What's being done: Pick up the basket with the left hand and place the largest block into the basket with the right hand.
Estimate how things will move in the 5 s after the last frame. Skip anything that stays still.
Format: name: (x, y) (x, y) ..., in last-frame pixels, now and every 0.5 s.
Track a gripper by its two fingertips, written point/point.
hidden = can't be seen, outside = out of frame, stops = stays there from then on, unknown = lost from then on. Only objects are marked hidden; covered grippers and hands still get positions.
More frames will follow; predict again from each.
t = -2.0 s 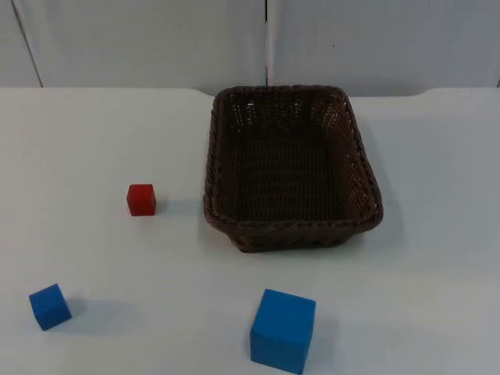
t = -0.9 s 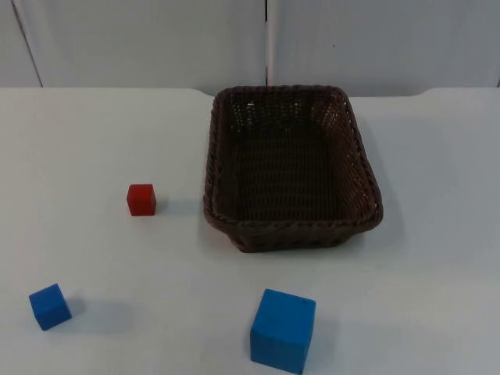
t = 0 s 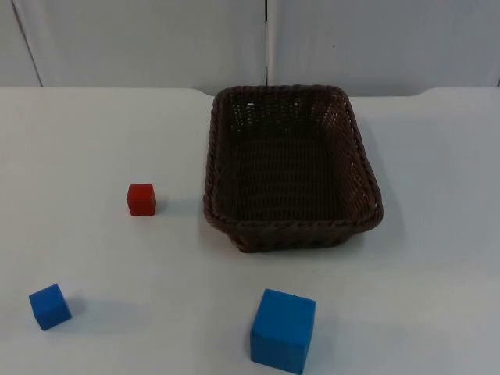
dark brown wicker basket: (291, 167) (291, 167) (291, 167) (291, 167) (291, 167) (291, 167) (291, 167) (291, 167) (300, 168) (294, 137) (242, 114)
left gripper: outside (18, 7)/(112, 0) outside (51, 40)/(144, 25) (109, 79)/(194, 68) (161, 111)/(239, 98) (185, 150)/(259, 136) (209, 188)/(278, 173) (234, 184)/(247, 182) (229, 148)/(242, 146) (173, 129)/(188, 126)

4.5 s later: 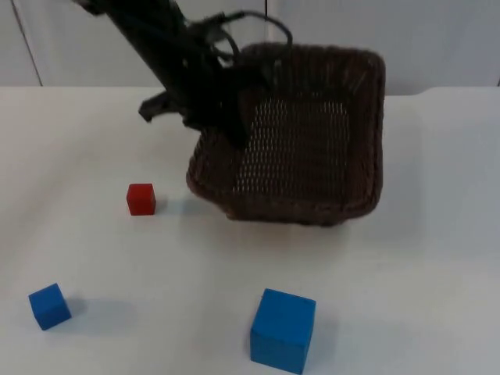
dark brown wicker basket: (294, 137) (242, 114) (191, 91) (141, 128) (91, 207) (81, 223) stops
left gripper: (229, 148)/(242, 146) (173, 129)/(188, 126) (118, 110)/(133, 105) outside outside outside outside outside outside outside outside
right gripper: outside outside outside outside outside outside outside outside outside (386, 218)/(384, 205) (354, 266)/(355, 233)

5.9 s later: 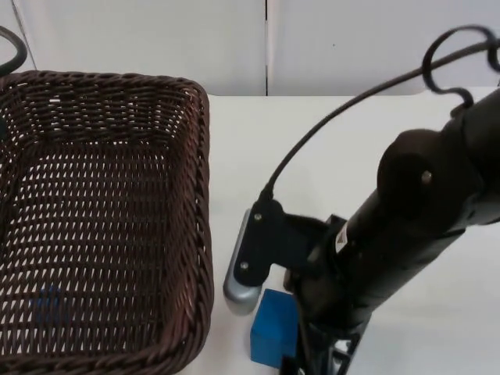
large blue block: (283, 330) (284, 333) (300, 316) (362, 224) (380, 130) (313, 103) (245, 76) (189, 81) (153, 132) (124, 173) (124, 173)
right gripper: (283, 373)/(292, 297) (281, 369)/(292, 307) (293, 344)/(307, 296) (355, 247)/(375, 200) (373, 160)/(397, 104) (303, 130)/(327, 80) (233, 99)/(258, 55) (171, 93)/(202, 55) (120, 123)/(165, 92) (81, 129)/(144, 103) (181, 40)/(190, 30)

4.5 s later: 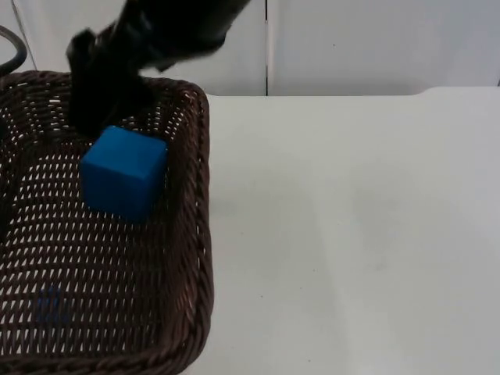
dark brown wicker basket: (78, 226) (78, 226) (82, 222) (115, 208) (191, 205) (252, 219) (260, 241) stops
large blue block: (124, 173) (124, 173) (128, 169) (160, 149) (236, 149) (289, 181) (291, 209) stops
left gripper: outside outside outside (21, 228)/(38, 223) (107, 221)/(124, 217) (179, 231)/(194, 228) (191, 255)/(205, 253) (191, 255)/(205, 253) (181, 255)/(210, 252) (164, 224)/(235, 207) (137, 160)/(223, 146)
right gripper: (81, 129)/(144, 103) (181, 40)/(190, 30) (309, 44)/(313, 29) (355, 23)/(360, 8) (352, 17)/(357, 2) (353, 18)/(357, 2) (354, 20)/(359, 4) (355, 20)/(359, 5) (355, 23)/(360, 7) (358, 20)/(363, 5) outside

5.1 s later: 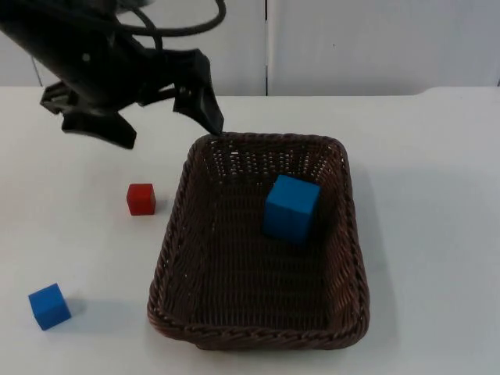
left gripper: (131, 146)/(219, 134) (77, 129)/(142, 107) (22, 112)/(66, 80) outside outside outside outside outside outside outside outside

